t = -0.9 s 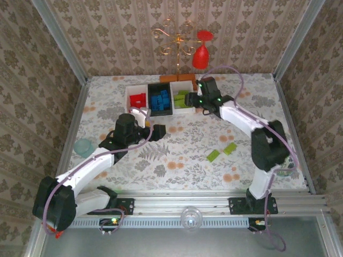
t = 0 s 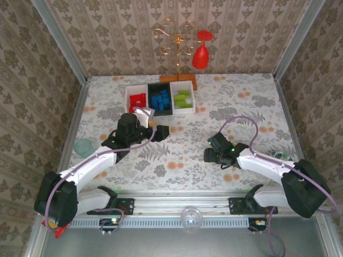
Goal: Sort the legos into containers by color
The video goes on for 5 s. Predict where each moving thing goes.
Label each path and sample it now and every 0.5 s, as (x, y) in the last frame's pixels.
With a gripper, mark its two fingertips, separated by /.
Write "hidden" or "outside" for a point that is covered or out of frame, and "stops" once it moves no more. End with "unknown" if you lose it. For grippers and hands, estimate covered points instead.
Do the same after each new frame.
robot's left gripper: (157, 123)/(169, 127) (156, 124)/(169, 128) (156, 125)/(169, 129) (151, 123)/(164, 126) (142, 120)/(156, 122) (142, 121)/(156, 123) (149, 124)/(162, 127) (166, 128)/(177, 135) (165, 128)/(177, 134) (163, 126)/(175, 133) (151, 122)/(165, 126)
robot's right gripper: (208, 156)/(222, 157) (206, 156)/(218, 156) (207, 155)/(213, 155) (187, 125)/(193, 125) (171, 101)/(176, 101) (175, 89)/(181, 90) (187, 102)/(199, 103) (223, 146)/(239, 148) (223, 148)/(235, 152) (225, 146)/(231, 148) (194, 107)/(199, 108)

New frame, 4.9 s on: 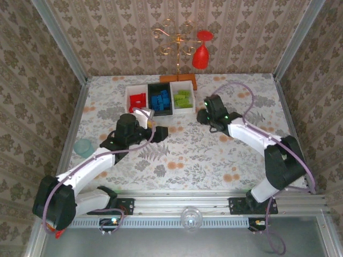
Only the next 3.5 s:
robot's left gripper: (155, 123)/(168, 128) (147, 122)/(160, 125) (134, 121)/(149, 122) (104, 124)/(122, 119) (96, 119)/(116, 117) (101, 123)/(120, 123) (105, 122)/(123, 122) (104, 122)/(123, 122)
robot's right gripper: (201, 116)/(206, 117) (182, 92)/(188, 94) (188, 91)/(199, 93) (234, 113)/(256, 116) (241, 121)/(261, 124) (239, 120)/(258, 122) (232, 121)/(250, 122) (229, 118)/(248, 119)

